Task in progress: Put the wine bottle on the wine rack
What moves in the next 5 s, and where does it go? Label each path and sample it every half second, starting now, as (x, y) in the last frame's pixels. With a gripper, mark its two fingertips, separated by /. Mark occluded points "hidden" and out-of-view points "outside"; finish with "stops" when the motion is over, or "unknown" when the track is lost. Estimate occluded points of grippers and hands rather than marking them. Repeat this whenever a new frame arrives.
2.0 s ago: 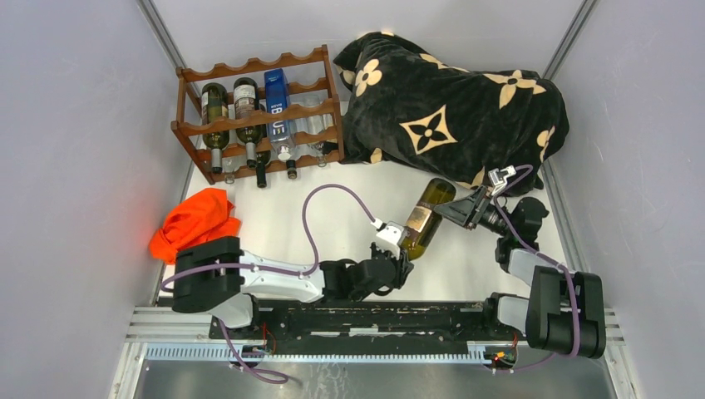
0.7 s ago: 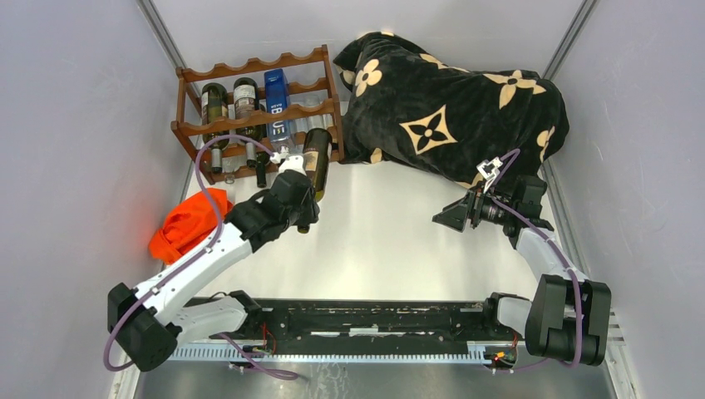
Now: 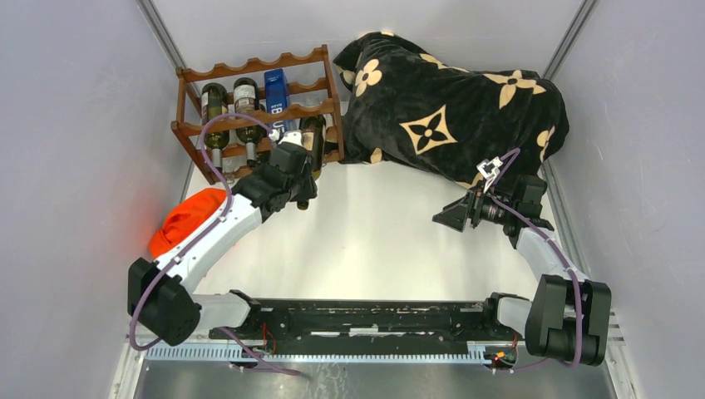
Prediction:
green wine bottle with brown label: (310, 157) (311, 136) (314, 120) (313, 118) (313, 115) (312, 113) (312, 115) (313, 117) (314, 120) (315, 125) (316, 129)
robot's left gripper: (304, 188)/(314, 187) (308, 169)/(317, 167) (313, 152)/(322, 150) (312, 144)/(321, 142) (314, 141)/(322, 139) (310, 137)/(323, 134) (308, 134)/(326, 129) (304, 134)/(324, 129) (311, 133)/(320, 130) stops

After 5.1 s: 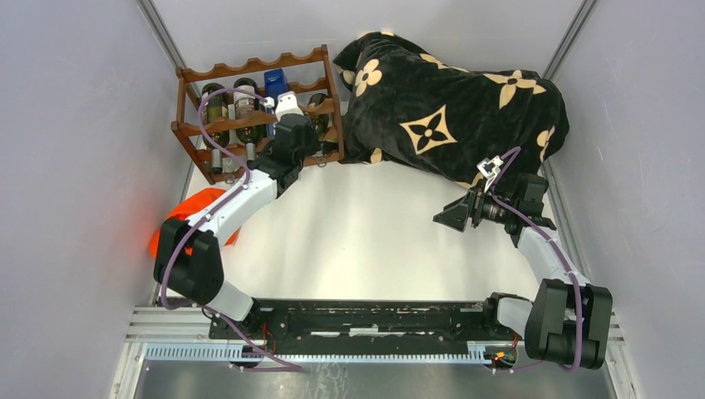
green wine bottle with brown label: (316, 130) (317, 130) (316, 126) (314, 119) (314, 114) (314, 111) (314, 108) (313, 105) stops
robot's left gripper: (308, 137)/(316, 135) (312, 150)/(321, 148) (315, 149)/(324, 147) (317, 146)/(326, 144) (316, 138)/(324, 136) (315, 133)/(323, 131) (314, 135)/(322, 133) (315, 134)/(324, 132) (316, 129)/(324, 127) (309, 129)/(329, 122) (308, 136)/(330, 131)

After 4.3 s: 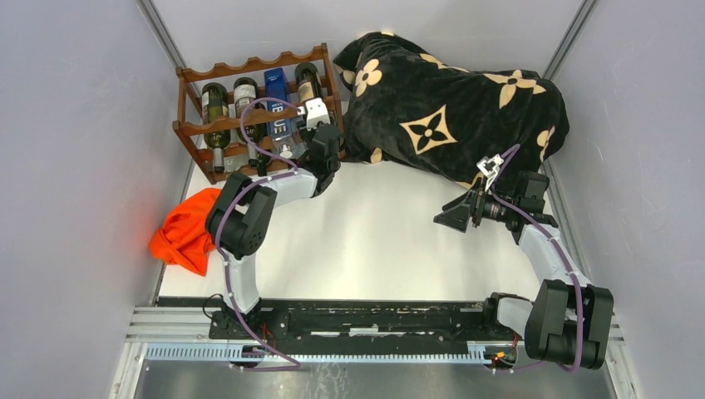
robot's left gripper: (310, 129)/(326, 125) (309, 131)/(331, 126) (305, 152)/(327, 149) (319, 143)/(333, 142) (331, 134)/(331, 134) (329, 159)/(329, 159) (324, 151)/(324, 151) (326, 157)/(327, 157) (310, 133)/(338, 139) (248, 124)/(279, 135) (223, 135)/(255, 145)
robot's right gripper: (435, 217)/(443, 207) (435, 218)/(443, 208) (435, 218)/(443, 208) (435, 218)/(443, 207) (436, 219)/(445, 204) (436, 219)/(445, 204) (436, 219)/(445, 204) (436, 220)/(446, 205) (454, 202)/(477, 178) (493, 125)/(538, 94) (508, 112)/(558, 93)

